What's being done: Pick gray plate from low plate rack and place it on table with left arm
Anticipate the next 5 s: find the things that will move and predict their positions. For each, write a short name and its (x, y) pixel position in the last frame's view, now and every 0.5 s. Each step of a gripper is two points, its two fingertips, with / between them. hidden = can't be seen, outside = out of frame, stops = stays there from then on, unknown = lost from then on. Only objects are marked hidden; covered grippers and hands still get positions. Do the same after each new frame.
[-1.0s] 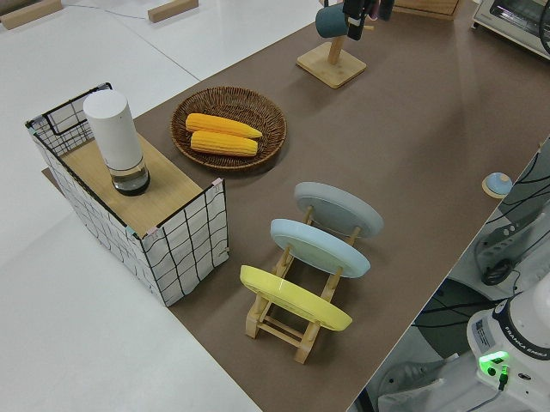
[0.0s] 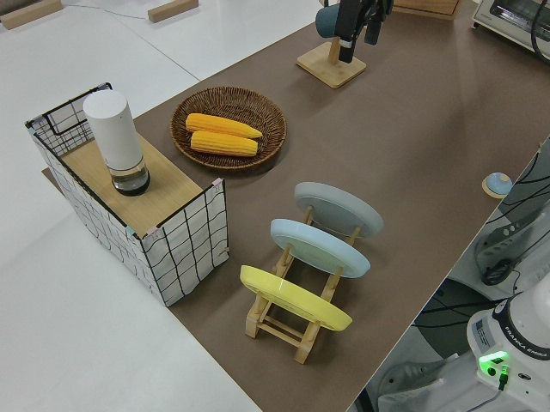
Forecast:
gray plate: (339, 210) (339, 210) (339, 210) (339, 210) (339, 210) (336, 205) (334, 195) (339, 179) (360, 166) (380, 153) (391, 148)
black robot gripper: (345, 61)/(370, 43) (327, 120)/(354, 103) (318, 163)/(343, 148) (324, 183)/(340, 172) (329, 203)/(337, 195) (329, 203)/(334, 197) (329, 191)/(334, 185) (335, 172)/(340, 166) (353, 164)/(358, 159) (371, 156)/(377, 151) (381, 153)/(387, 148)

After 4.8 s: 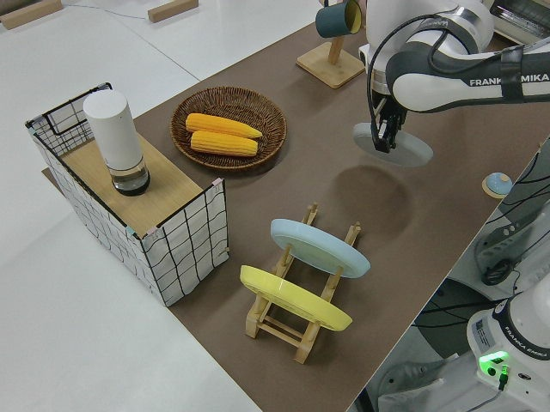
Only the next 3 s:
gray plate: (393, 145) (390, 154) (386, 162) (383, 170) stops
black robot gripper: (382, 151)/(388, 147) (380, 156)/(385, 151) (378, 162)/(382, 154) (375, 165)/(380, 155) (365, 135)/(378, 118) (355, 106)/(376, 81) (365, 78)/(388, 52)

